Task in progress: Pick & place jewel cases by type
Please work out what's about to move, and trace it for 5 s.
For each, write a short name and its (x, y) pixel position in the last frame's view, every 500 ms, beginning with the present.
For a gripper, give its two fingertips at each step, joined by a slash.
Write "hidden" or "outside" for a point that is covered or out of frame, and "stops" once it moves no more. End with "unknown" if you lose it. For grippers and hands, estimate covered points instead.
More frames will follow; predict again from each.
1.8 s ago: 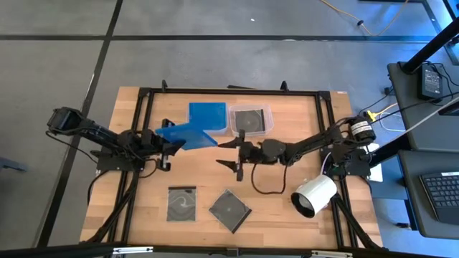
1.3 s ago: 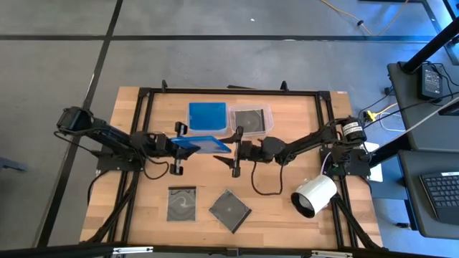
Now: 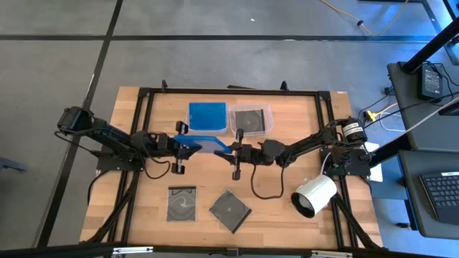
blue plastic lid: (202, 144) (204, 144) (210, 151) (214, 160) (216, 161) (217, 158) (214, 140) (209, 116) (207, 112) stops
robot's left gripper: (202, 145)/(202, 147) (207, 146)/(206, 155) (198, 150)/(197, 158) (197, 160)/(194, 167) (199, 159)/(198, 164) (199, 158)/(199, 160) (200, 142)/(200, 144) (194, 118)/(194, 119) (192, 114)/(192, 115) (195, 113)/(195, 113) (196, 115)/(197, 116)
robot's right gripper: (214, 152)/(214, 149) (215, 152)/(215, 150) (224, 157)/(224, 155) (232, 168)/(232, 166) (231, 168)/(231, 165) (231, 168)/(231, 164) (242, 163)/(244, 154) (242, 163)/(244, 154) (241, 163)/(243, 153) stops

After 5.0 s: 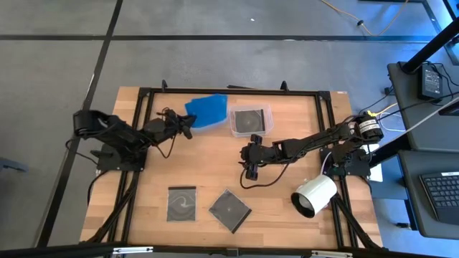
robot's left gripper: (196, 115)/(197, 116) (193, 113)/(195, 114) (195, 117)/(197, 119) (196, 122)/(200, 127) (193, 119)/(197, 122) (184, 108)/(189, 110) (182, 117)/(188, 118) (181, 111)/(187, 112) (171, 108)/(178, 110) (170, 114)/(177, 115) (178, 106)/(185, 107)

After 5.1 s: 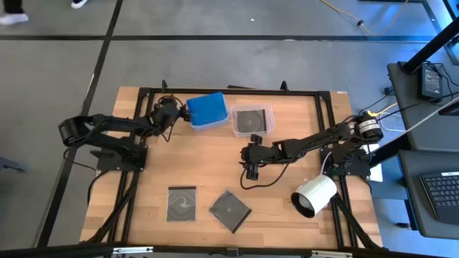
dark CD jewel case: (230, 211) (230, 211) (230, 211) (230, 211) (230, 211) (230, 211) (230, 211) (230, 211) (230, 210) (231, 204) (232, 195)
robot's left gripper: (178, 103)/(186, 105) (188, 93)/(195, 95) (186, 89)/(193, 93) (205, 143)/(205, 152) (209, 176)/(207, 186) (209, 200)/(206, 209) (208, 205)/(208, 214) (211, 201)/(210, 211) (212, 204)/(211, 213) (212, 197)/(212, 206) (216, 181)/(217, 190)
robot's right gripper: (239, 163)/(240, 153) (239, 163)/(240, 153) (239, 163)/(240, 153) (240, 174)/(239, 164) (246, 202)/(241, 193) (248, 207)/(244, 198) (252, 206)/(248, 196) (255, 209)/(251, 199) (253, 209)/(249, 200) (252, 208)/(249, 199) (250, 202)/(248, 192)

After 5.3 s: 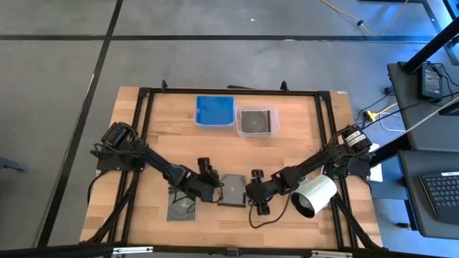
dark CD jewel case: (232, 191) (230, 181) (228, 170) (229, 168) (230, 168) (230, 169) (230, 169) stops
robot's left gripper: (218, 170)/(218, 179) (223, 154)/(224, 162) (226, 147)/(227, 156) (214, 150)/(215, 159) (205, 162)/(206, 171) (207, 161)/(208, 169) (210, 162)/(211, 170) (213, 164)/(213, 171) (215, 167)/(214, 173) stops
robot's right gripper: (248, 196)/(247, 187) (242, 192)/(241, 182) (239, 189)/(239, 180) (246, 183)/(246, 173) (251, 174)/(252, 164) (250, 175)/(250, 166) stops

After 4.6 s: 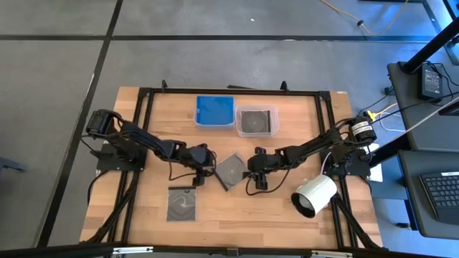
robot's left gripper: (215, 167)/(215, 173) (215, 167)/(215, 173) (215, 170)/(215, 176) (218, 174)/(217, 179) (218, 176)/(216, 181) (219, 177)/(216, 183) (225, 174)/(223, 180) (225, 171)/(224, 177) (226, 164)/(225, 170) stops

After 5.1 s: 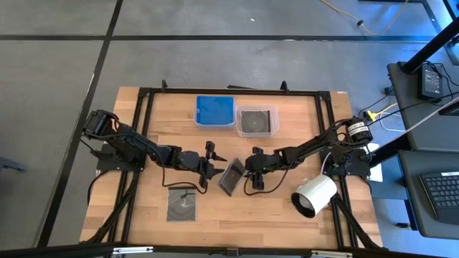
robot's left gripper: (227, 162)/(226, 170) (227, 170)/(224, 176) (226, 172)/(222, 178) (224, 174)/(222, 178) (224, 176)/(223, 178) (222, 177)/(222, 178) (220, 176)/(219, 176) (222, 175)/(220, 176) (223, 174)/(221, 176) stops

